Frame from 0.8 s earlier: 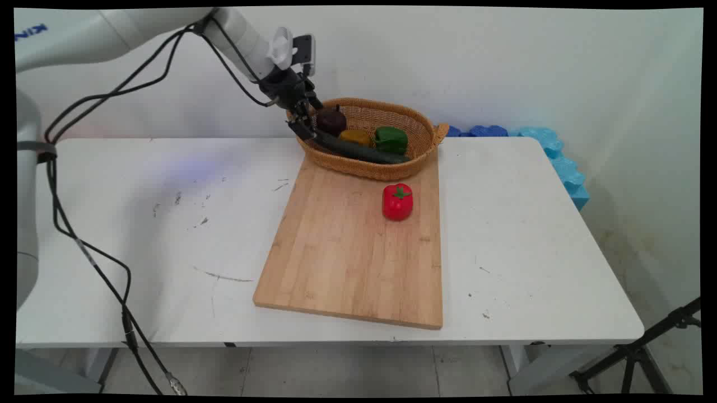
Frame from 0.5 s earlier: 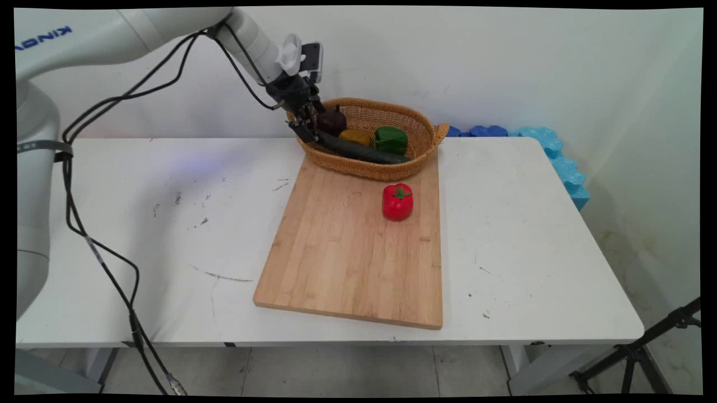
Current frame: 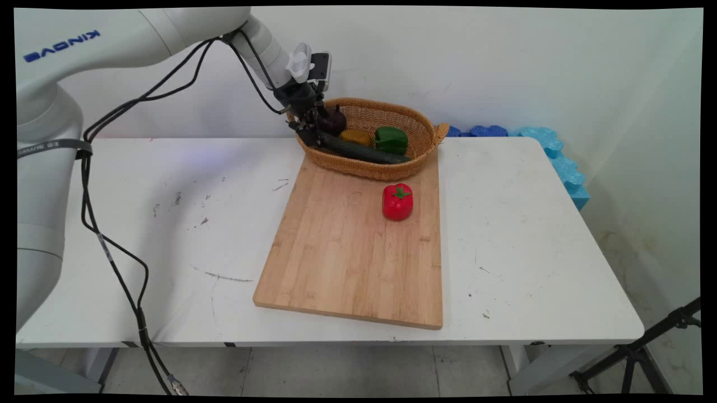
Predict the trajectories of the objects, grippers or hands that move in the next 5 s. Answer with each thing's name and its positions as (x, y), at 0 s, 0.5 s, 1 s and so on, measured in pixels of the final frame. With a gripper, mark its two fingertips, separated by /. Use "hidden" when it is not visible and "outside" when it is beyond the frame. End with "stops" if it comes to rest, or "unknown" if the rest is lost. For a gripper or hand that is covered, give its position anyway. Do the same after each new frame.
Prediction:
dark green cucumber: (357, 149) (360, 146) (361, 146) (360, 143) (351, 129) (341, 115) (324, 118) (320, 154) (319, 194) (327, 221) (340, 243)
robot gripper: (317, 144)/(328, 116) (320, 144)/(327, 125) (320, 144)/(326, 127) (319, 139)/(325, 124) (304, 124)/(309, 109) (287, 110)/(293, 94) (262, 119)/(268, 100) (256, 158)/(261, 138) (253, 202)/(258, 181) (265, 232)/(269, 208) (283, 257)/(286, 228)

